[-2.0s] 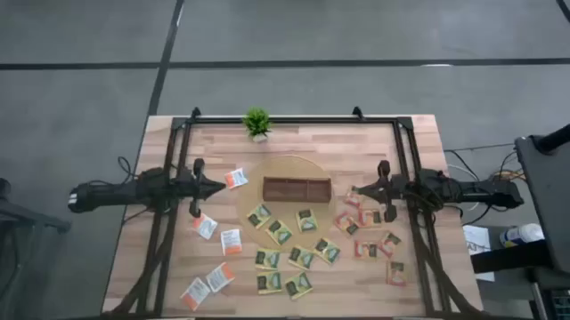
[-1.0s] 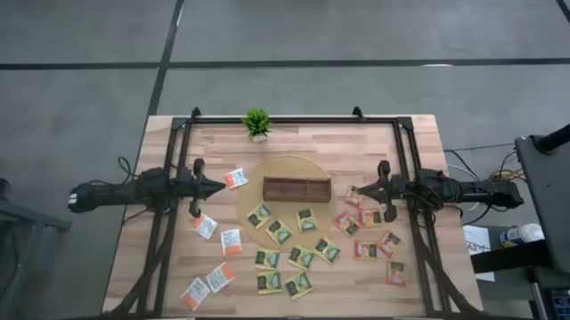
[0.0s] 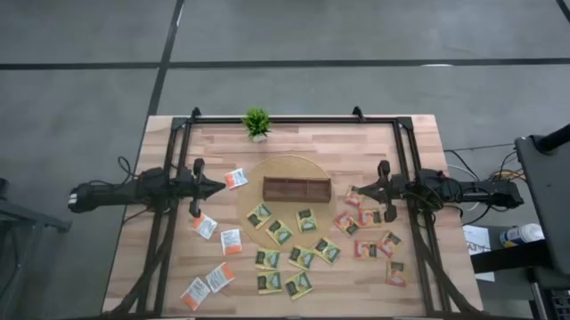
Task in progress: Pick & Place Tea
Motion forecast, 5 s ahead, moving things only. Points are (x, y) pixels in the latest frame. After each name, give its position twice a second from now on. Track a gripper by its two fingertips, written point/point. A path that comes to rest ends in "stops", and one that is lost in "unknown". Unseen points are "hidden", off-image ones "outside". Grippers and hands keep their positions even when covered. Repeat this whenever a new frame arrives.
robot's right gripper: (358, 192)/(358, 190) (358, 191)/(358, 190) (364, 183)/(364, 181) (385, 170)/(385, 169) (453, 133)/(452, 132) (505, 99)/(504, 97) (471, 88)/(470, 86) (424, 94)/(424, 93) (392, 103)/(393, 101) (374, 103)/(375, 102) (352, 113)/(353, 112)

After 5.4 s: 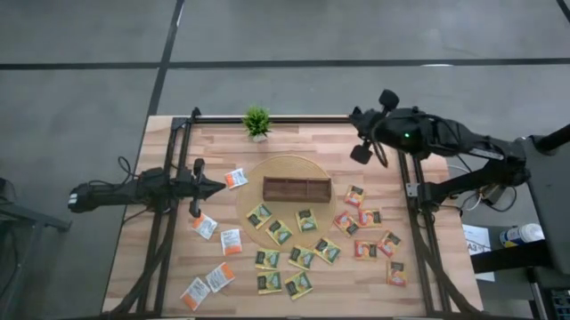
red and yellow tea packet: (354, 196) (354, 196) (354, 196) (354, 196) (354, 196) (354, 196) (354, 196) (354, 196) (353, 196) (352, 195) (348, 185)
robot's right gripper: (347, 118)/(348, 117) (357, 128)/(357, 127) (364, 141)/(364, 140) (363, 167)/(363, 166) (360, 180)/(361, 173) (355, 194)/(356, 184) (354, 196)/(356, 185) (356, 196)/(358, 185) (355, 195)/(357, 188) (354, 191)/(355, 189) (351, 180)/(351, 179)

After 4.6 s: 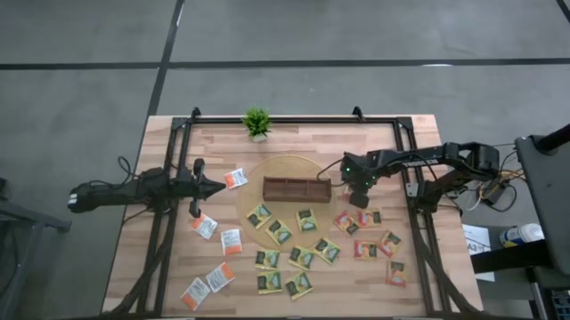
red and yellow tea packet: (352, 195) (347, 183) (339, 168) (330, 160) hidden hidden hidden hidden hidden hidden (317, 186)
robot's right gripper: (355, 189)/(355, 188) (350, 178)/(350, 178) (343, 162)/(343, 162) (330, 156)/(330, 156) (321, 166)/(321, 166) (321, 167)/(321, 167) (321, 172)/(321, 172) (322, 174)/(322, 174) (324, 179)/(324, 176) (324, 180)/(323, 174) (325, 176)/(325, 171)

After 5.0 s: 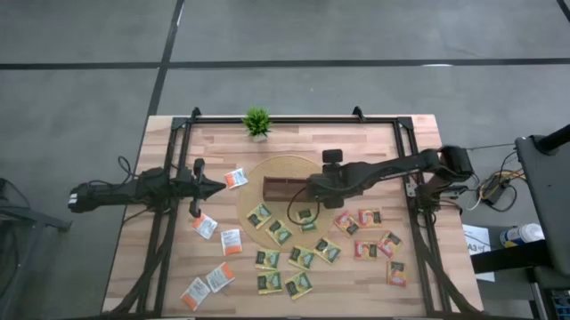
robot's right gripper: (325, 176)/(325, 171) (344, 199)/(343, 190) (363, 213)/(365, 202) (370, 216)/(379, 209) (369, 216)/(379, 212) (370, 217)/(380, 214) (368, 218)/(378, 215) (371, 217)/(381, 215) (373, 217)/(382, 215) (376, 215)/(377, 214) (368, 207)/(368, 207)

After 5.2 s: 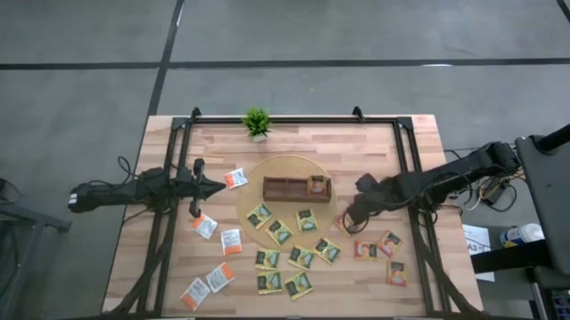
robot's right gripper: (359, 201)/(359, 201) (338, 188)/(338, 188) (323, 181)/(323, 181) (323, 172)/(323, 172) (322, 173)/(322, 173) (321, 176)/(321, 176) stops

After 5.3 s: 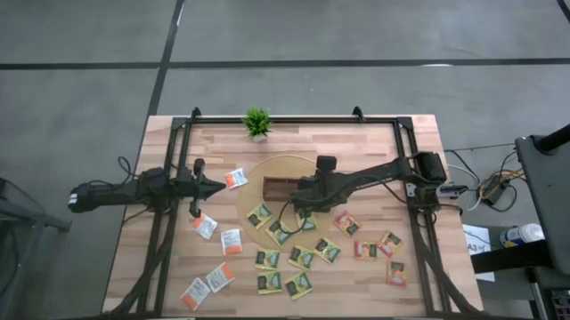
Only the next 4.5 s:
robot's right gripper: (320, 178)/(320, 173) (331, 188)/(332, 183) (351, 207)/(353, 203) (358, 219)/(363, 218) (360, 222)/(365, 224) (350, 229)/(355, 231) (346, 236)/(352, 238) (350, 226)/(355, 228) (352, 215)/(357, 218) (362, 211)/(365, 212)

